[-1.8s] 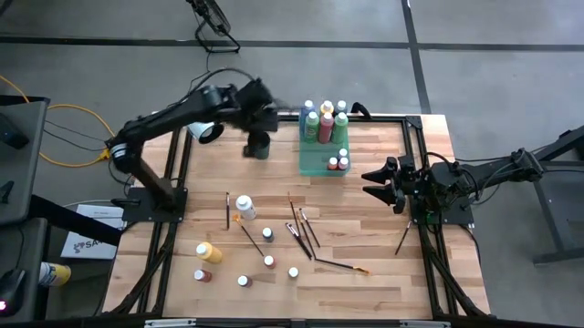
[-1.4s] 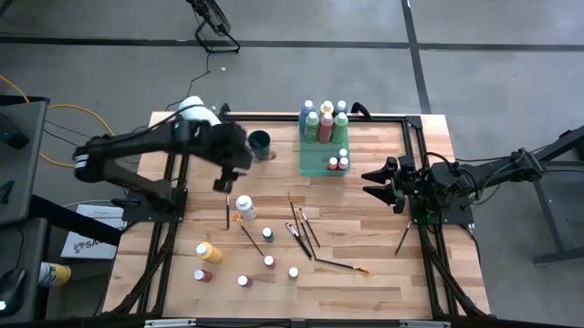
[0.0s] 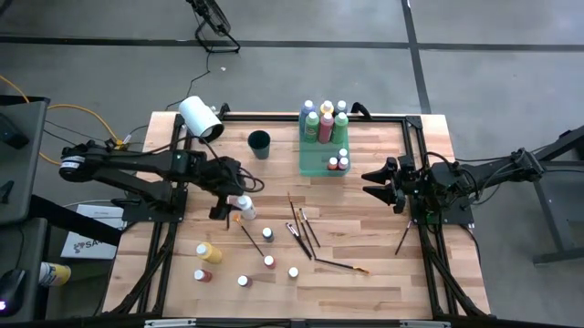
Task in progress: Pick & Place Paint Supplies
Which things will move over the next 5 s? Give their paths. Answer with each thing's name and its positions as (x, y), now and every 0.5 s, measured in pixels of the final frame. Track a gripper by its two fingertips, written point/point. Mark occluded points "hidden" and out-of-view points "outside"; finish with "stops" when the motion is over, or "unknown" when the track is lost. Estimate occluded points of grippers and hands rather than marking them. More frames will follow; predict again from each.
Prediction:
large white paint bottle: (245, 207) (245, 207) (245, 207) (259, 192) (281, 167) (310, 140) (323, 139) (334, 138) (337, 137) stops
robot's left gripper: (247, 189)/(242, 208) (248, 194)/(245, 207) (249, 196)/(247, 203) (256, 187)/(255, 195) (279, 149)/(279, 157) (314, 130)/(314, 138) (332, 127)/(333, 134) (337, 124)/(338, 130) (341, 125)/(342, 131) stops

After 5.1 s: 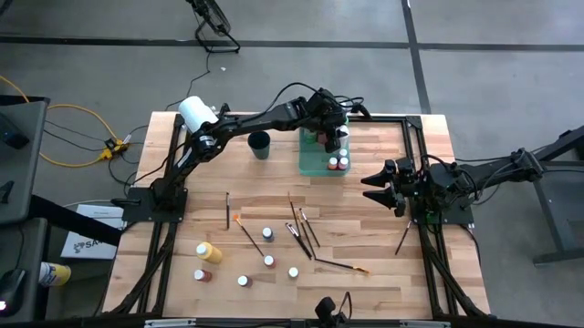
large yellow paint bottle: (209, 252) (209, 252) (209, 252) (209, 252) (209, 252) (209, 252) (209, 252) (209, 252) (209, 252) (211, 250) (219, 240)
robot's left gripper: (345, 124)/(346, 132) (343, 121)/(344, 131) (314, 134)/(311, 148) (280, 157)/(274, 173) (229, 188)/(229, 205) (202, 233)/(195, 249) (204, 237)/(197, 254) (209, 241)/(203, 258) (208, 244)/(205, 256) (207, 247)/(204, 256) (209, 244)/(207, 252)

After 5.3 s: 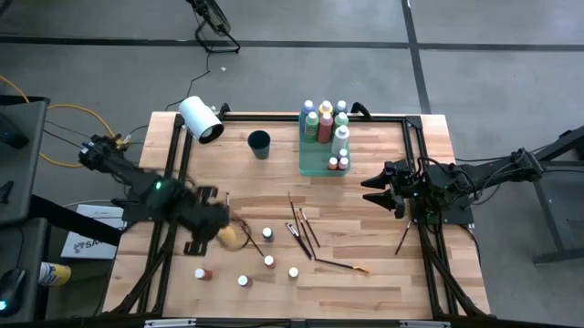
large yellow paint bottle: (224, 233) (255, 186) (293, 150) (312, 139) (317, 141) (320, 143) (324, 141) stops
robot's left gripper: (220, 221)/(218, 229) (251, 173)/(250, 181) (291, 139)/(289, 146) (309, 132)/(306, 138) (317, 131)/(315, 137) (320, 132)/(318, 138) (326, 128)/(324, 135) (330, 117)/(327, 130) (304, 117)/(300, 132) (259, 164)/(256, 180) (207, 234)/(200, 249)
robot's right gripper: (362, 196)/(360, 185) (363, 198)/(360, 186) (363, 196)/(360, 185) (362, 188)/(361, 178) (361, 185)/(361, 175) (361, 184)/(361, 175) (361, 185)/(361, 176) (361, 185)/(361, 176) (361, 186)/(361, 175) (359, 190)/(360, 179) (359, 190)/(360, 179)

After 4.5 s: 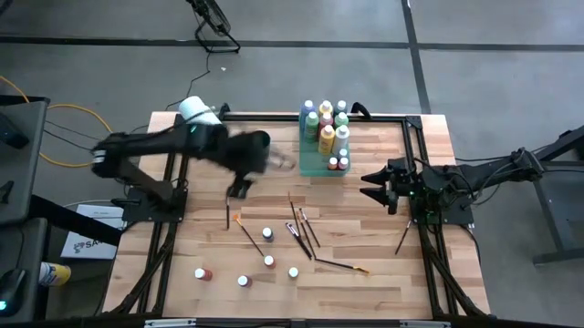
small red paint bottle: (203, 275) hidden hidden hidden (203, 275) (203, 275) (232, 230) (262, 185) (294, 151) (316, 148) (326, 152)
robot's left gripper: (259, 164)/(256, 180) (207, 234)/(200, 249) (198, 256)/(189, 271) (206, 265)/(197, 279) (205, 269)/(200, 280) (205, 270)/(201, 278) (224, 239)/(222, 247) (253, 175)/(253, 183) (292, 141)/(292, 149) (317, 142)/(317, 149) (324, 149)/(323, 156)
robot's right gripper: (359, 190)/(360, 179) (359, 190)/(360, 179) (354, 193)/(356, 183) (350, 196)/(353, 186) (350, 198)/(353, 188) (350, 198)/(353, 189) (350, 199)/(353, 190) (350, 197)/(353, 187) (350, 187)/(355, 178) (350, 184)/(356, 176) (351, 182)/(356, 174)

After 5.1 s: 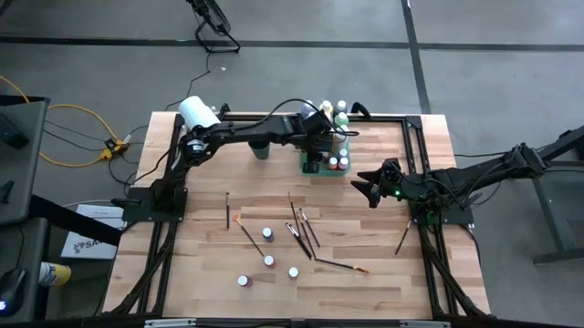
robot's left gripper: (325, 149)/(324, 156) (328, 148)/(327, 154) (330, 148)/(330, 154) (330, 147)/(330, 155) (328, 147)/(327, 156) (288, 172)/(284, 180) (261, 219)/(255, 228) (264, 225)/(257, 235) (274, 224)/(264, 238) (275, 226)/(265, 241) (273, 230)/(267, 238)
robot's right gripper: (351, 182)/(356, 174) (351, 181)/(357, 173) (351, 181)/(357, 173) (351, 181)/(357, 174) (351, 181)/(356, 174) (350, 185)/(356, 177) (350, 193)/(354, 184) stops

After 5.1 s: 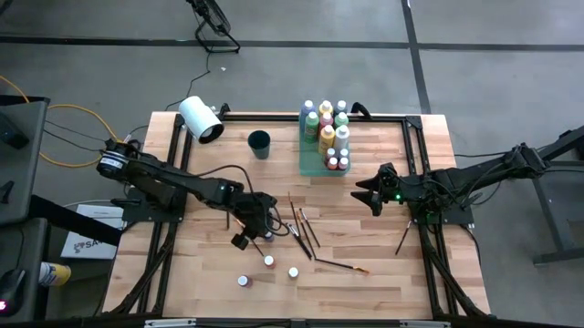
small blue paint bottle: (268, 235) (274, 221) (300, 173) (320, 157) (322, 163) stops
robot's left gripper: (272, 231)/(268, 237) (278, 215)/(275, 221) (300, 150)/(300, 157) (320, 149)/(321, 156) (326, 161)/(326, 167) (326, 162)/(327, 168) (323, 160)/(323, 173) (308, 159)/(306, 173) (279, 194)/(274, 210) (263, 243)/(252, 255) (274, 254)/(262, 265)

